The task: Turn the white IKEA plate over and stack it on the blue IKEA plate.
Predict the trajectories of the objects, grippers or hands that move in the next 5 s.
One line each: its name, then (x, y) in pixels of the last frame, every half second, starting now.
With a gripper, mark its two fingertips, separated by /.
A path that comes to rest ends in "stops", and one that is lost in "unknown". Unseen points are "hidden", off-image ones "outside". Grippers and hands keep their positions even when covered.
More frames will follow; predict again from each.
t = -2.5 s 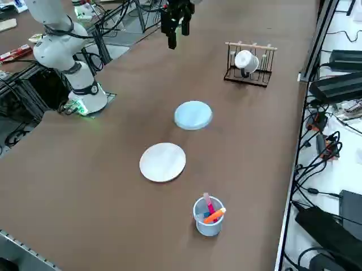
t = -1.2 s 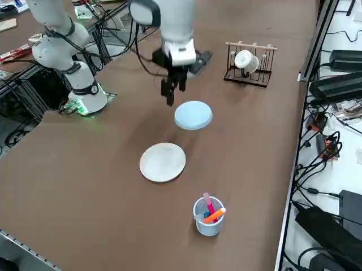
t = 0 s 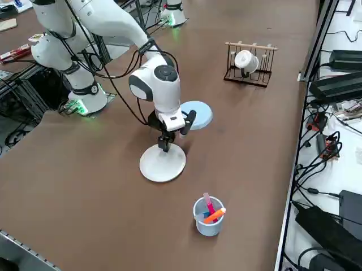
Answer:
white plate: (162, 162) (164, 158) (166, 153) (170, 143) (185, 114) (200, 85) (210, 65) (207, 74) (204, 83) (201, 88) (198, 89)
gripper: (166, 151)/(173, 138) (170, 147)/(172, 145) (171, 143)/(171, 143) (175, 123)/(175, 123) (191, 77)/(191, 76) (205, 49)/(205, 48) (206, 45)/(206, 45) (198, 66)/(198, 65) (196, 74)/(195, 73) (191, 78)/(190, 77) (187, 80)/(186, 79)

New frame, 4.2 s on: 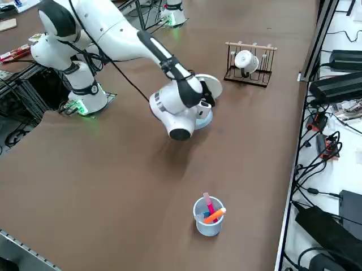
white plate: (203, 88) (199, 88) (198, 90) (197, 93) (194, 96) (192, 103) (192, 113) (192, 117) hidden hidden (190, 121)
gripper: (194, 76)/(194, 76) (188, 79)/(188, 78) (186, 81)/(186, 81) (185, 85)/(185, 85) (181, 90)/(180, 89) (183, 95)/(176, 88) (183, 108)/(173, 95) (179, 136)/(167, 119) (181, 157)/(169, 137) (189, 130)/(186, 107) (196, 110)/(201, 92)

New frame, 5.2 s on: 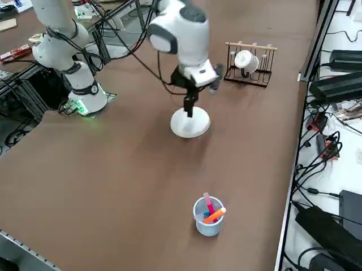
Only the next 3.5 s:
gripper: (191, 116)/(197, 100) (180, 122)/(186, 108) (180, 126)/(187, 112) (183, 125)/(189, 112) (191, 107)/(197, 92) (193, 63)/(201, 48) (190, 43)/(199, 28) (190, 45)/(199, 31)

